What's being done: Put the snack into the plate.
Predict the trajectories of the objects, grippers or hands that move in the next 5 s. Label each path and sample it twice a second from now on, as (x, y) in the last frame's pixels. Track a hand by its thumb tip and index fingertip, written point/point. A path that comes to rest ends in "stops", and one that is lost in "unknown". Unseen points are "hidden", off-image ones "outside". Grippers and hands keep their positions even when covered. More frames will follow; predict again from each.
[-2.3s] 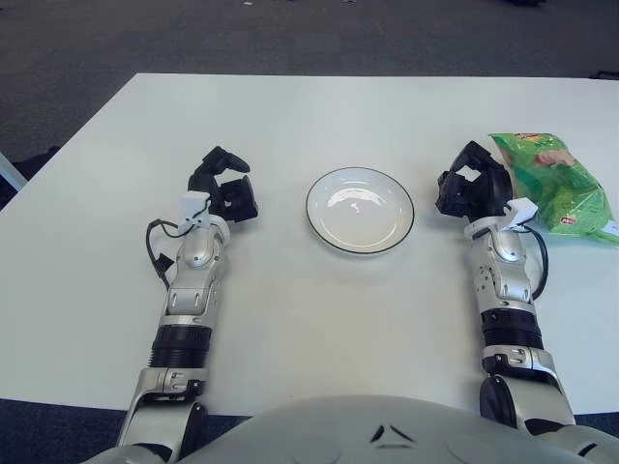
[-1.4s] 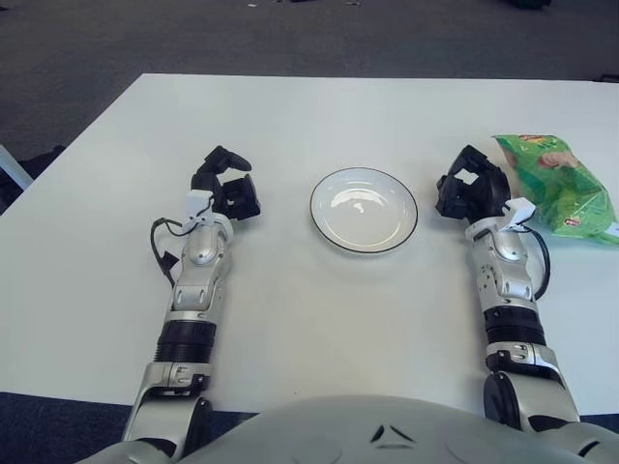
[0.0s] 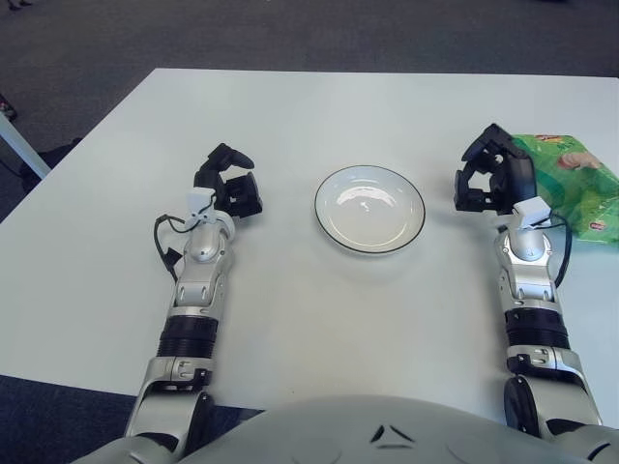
right robot hand: (458, 171)/(463, 160) (478, 164)/(489, 143) (497, 156)/(515, 127) (517, 149)/(540, 106) (529, 149)/(558, 99) (541, 153)/(574, 85) (551, 170)/(578, 106) (562, 188)/(581, 127) (570, 194)/(590, 141) (564, 202)/(578, 156) (559, 206)/(574, 161)

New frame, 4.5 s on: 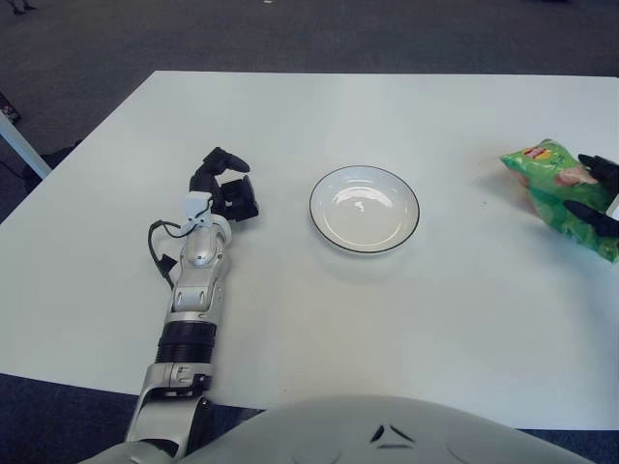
green Lay's chip bag: (571, 195) (569, 197) (568, 197) (574, 189) (572, 185) (569, 180) (567, 176) (546, 162) (526, 148) (505, 137) (484, 128)
right robot hand: (564, 202)/(578, 156) (559, 206)/(574, 161) (555, 206)/(570, 162) (558, 200)/(580, 156) (558, 198)/(583, 155) (559, 196)/(585, 155) (559, 194)/(588, 155) (541, 177)/(566, 139) (524, 159)/(544, 122) (505, 147)/(519, 109) (485, 139)/(492, 98)

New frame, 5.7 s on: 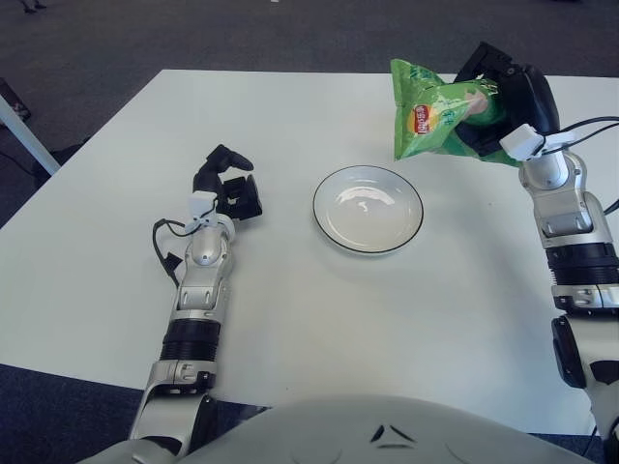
green Lay's chip bag: (455, 116) (428, 130) (401, 145) (388, 161) (384, 179) (379, 197) stops
right robot hand: (458, 129)/(455, 82) (438, 141)/(427, 97) (419, 153)/(400, 112) (407, 170)/(383, 132) (401, 190)/(374, 154) (395, 211)/(365, 177) (398, 222)/(351, 179) (404, 226)/(343, 171) (413, 222)/(345, 154) (434, 202)/(366, 116) (452, 185)/(392, 91)

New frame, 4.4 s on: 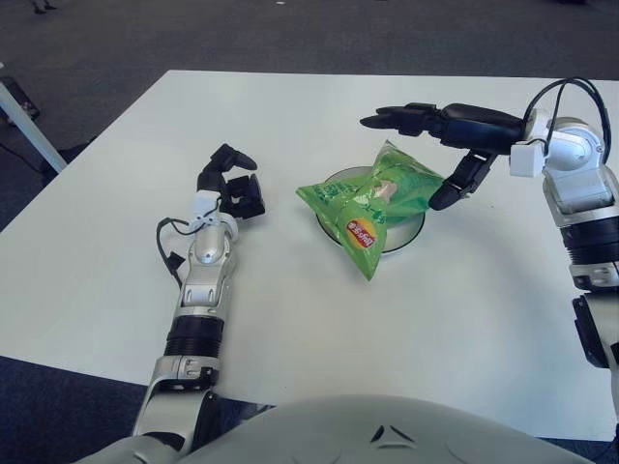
right robot hand: (430, 206)/(361, 122) (449, 188)/(385, 95) (463, 169)/(415, 81) (472, 142)/(438, 88) (477, 125)/(475, 88) (470, 129)/(473, 98) (465, 139)/(473, 115) (463, 156)/(474, 140) (462, 174)/(476, 166) (460, 183)/(471, 185) (460, 186)/(465, 186)

